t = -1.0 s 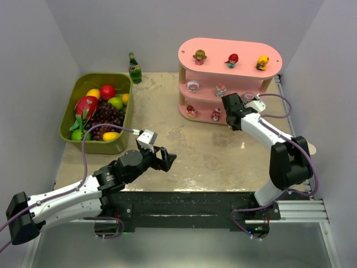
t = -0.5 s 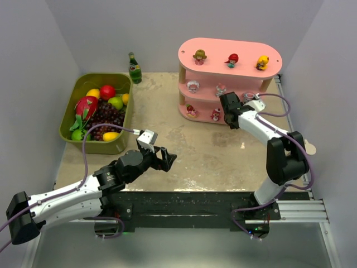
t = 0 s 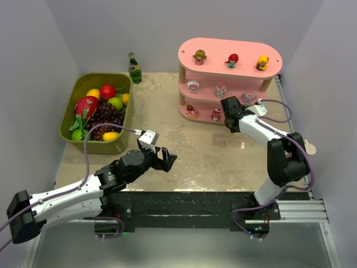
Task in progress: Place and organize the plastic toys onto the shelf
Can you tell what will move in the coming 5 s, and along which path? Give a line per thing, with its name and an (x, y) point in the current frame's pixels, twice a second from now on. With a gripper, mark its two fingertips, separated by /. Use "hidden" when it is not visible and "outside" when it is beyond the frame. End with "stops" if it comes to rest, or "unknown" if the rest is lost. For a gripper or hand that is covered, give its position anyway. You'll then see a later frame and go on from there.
robot's left gripper: (160, 148)/(176, 155) (160, 148)/(176, 155) (160, 148)/(176, 155) (160, 148)/(176, 155) (161, 148)/(177, 155) (161, 148)/(177, 155) (161, 148)/(177, 156) (161, 148)/(177, 156) (160, 148)/(176, 155) (154, 148)/(172, 154) (145, 146)/(163, 150)
robot's right gripper: (239, 119)/(241, 122) (241, 121)/(242, 124) (240, 118)/(241, 122) (241, 117)/(243, 122) (240, 114)/(242, 121) (238, 113)/(240, 120) (237, 110)/(238, 115) (238, 109)/(241, 118) (240, 108)/(244, 119) (239, 121)/(248, 134) (239, 132)/(255, 143)

